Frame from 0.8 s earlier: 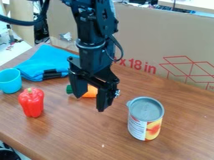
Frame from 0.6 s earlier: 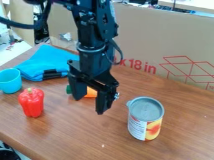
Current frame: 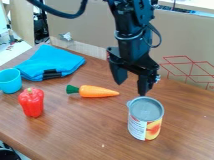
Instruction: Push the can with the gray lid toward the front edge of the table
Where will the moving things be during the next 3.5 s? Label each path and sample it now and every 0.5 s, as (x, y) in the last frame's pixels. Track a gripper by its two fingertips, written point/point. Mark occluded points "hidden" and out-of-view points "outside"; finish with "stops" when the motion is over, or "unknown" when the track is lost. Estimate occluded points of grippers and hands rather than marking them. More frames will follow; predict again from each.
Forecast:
peach can with gray lid: (145, 119) (145, 119) (143, 119) (135, 129) (127, 143) (125, 152) (123, 155) (123, 155)
black robot gripper: (120, 84)/(142, 95) (138, 85)/(161, 94) (140, 98)/(163, 107) (133, 113)/(157, 123) (124, 127)/(149, 138) (120, 130)/(147, 141) (111, 110)/(137, 118) (92, 83)/(115, 92)

